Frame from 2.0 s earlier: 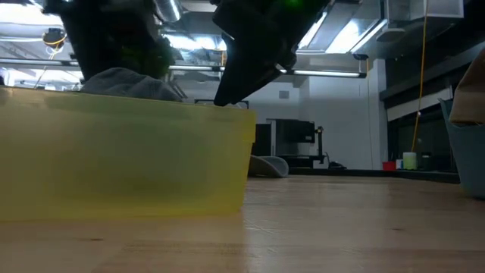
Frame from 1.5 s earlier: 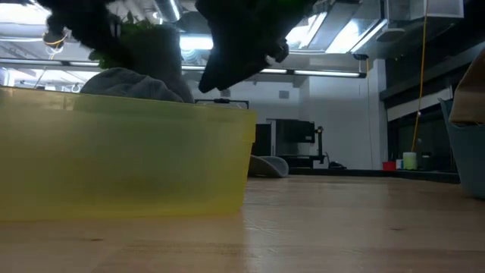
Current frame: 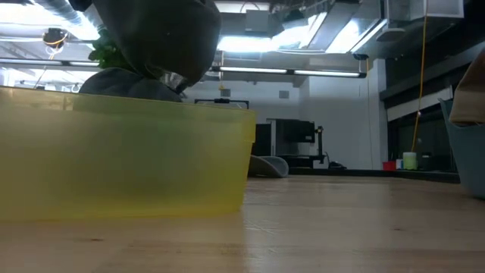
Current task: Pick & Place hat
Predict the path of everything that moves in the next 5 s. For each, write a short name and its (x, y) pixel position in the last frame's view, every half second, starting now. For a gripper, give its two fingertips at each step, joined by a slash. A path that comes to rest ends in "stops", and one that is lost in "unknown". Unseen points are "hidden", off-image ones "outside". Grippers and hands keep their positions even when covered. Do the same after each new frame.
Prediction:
gray baseball cap: (159, 32) (163, 22) (167, 12) (175, 7) (187, 5) (197, 10) (197, 38) (197, 67) (158, 32) (142, 8) (137, 2)
gray baseball cap: (136, 125) (136, 125) (136, 125) (136, 125) (136, 125) (136, 126) (136, 130) (136, 133) (126, 134) stops
robot's right gripper: outside (195, 5)/outside outside outside outside outside outside (197, 16)/(198, 15) outside outside outside

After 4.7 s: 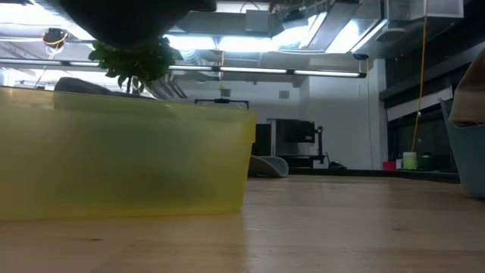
gray baseball cap: (133, 2) (140, 2) (142, 8) (143, 15) (151, 16) (169, 10) (182, 8) (182, 7) (175, 9) (164, 3) (148, 29)

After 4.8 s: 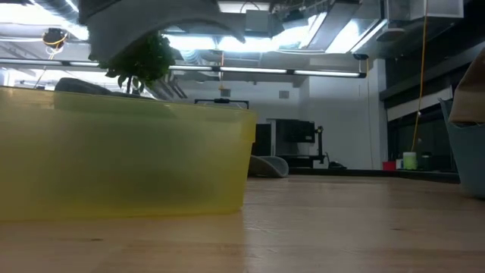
gray baseball cap: (155, 6) (138, 64) (117, 76) (122, 91) (123, 101) (115, 97) stops
robot's right gripper: outside (153, 26)/(155, 27) (137, 44)/(140, 46) (142, 80)/(149, 83) (161, 85)/(184, 87) (130, 3)/(160, 21) (113, 39)/(116, 41) (121, 86)/(122, 86) (194, 36)/(197, 38) (253, 89)/(262, 85) (247, 124)/(257, 121)

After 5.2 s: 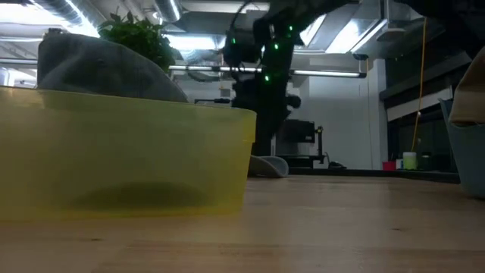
gray baseball cap: (244, 159) (244, 159) (244, 159) (244, 156) (241, 120) (229, 62) (213, 28) (202, 15) (193, 8) (186, 1) (190, 1)
robot's right gripper: (260, 141)/(270, 137) (255, 154)/(264, 150) (254, 164)/(261, 161) (258, 161)/(259, 160) (258, 116)/(258, 116) (257, 28)/(257, 29) outside outside outside outside outside

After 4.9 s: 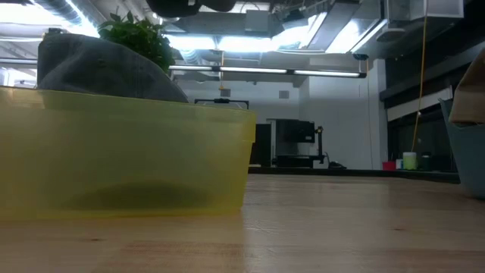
gray baseball cap: (186, 1) (208, 4) hidden hidden hidden (133, 15) (142, 9) (150, 3) (195, 1) (220, 7) (175, 20)

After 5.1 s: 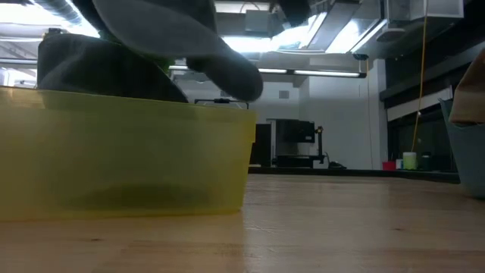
gray baseball cap: (115, 101) (105, 118) (105, 118) (103, 121) (101, 125) stops
gray baseball cap: (163, 23) (117, 64) (114, 64) (109, 70) (105, 75) (100, 76) (99, 72) stops
robot's right gripper: outside (161, 25)/(162, 26) (157, 19)/(157, 20) (157, 26)/(157, 27) (147, 93)/(151, 97) (114, 57)/(139, 82) outside outside outside outside outside

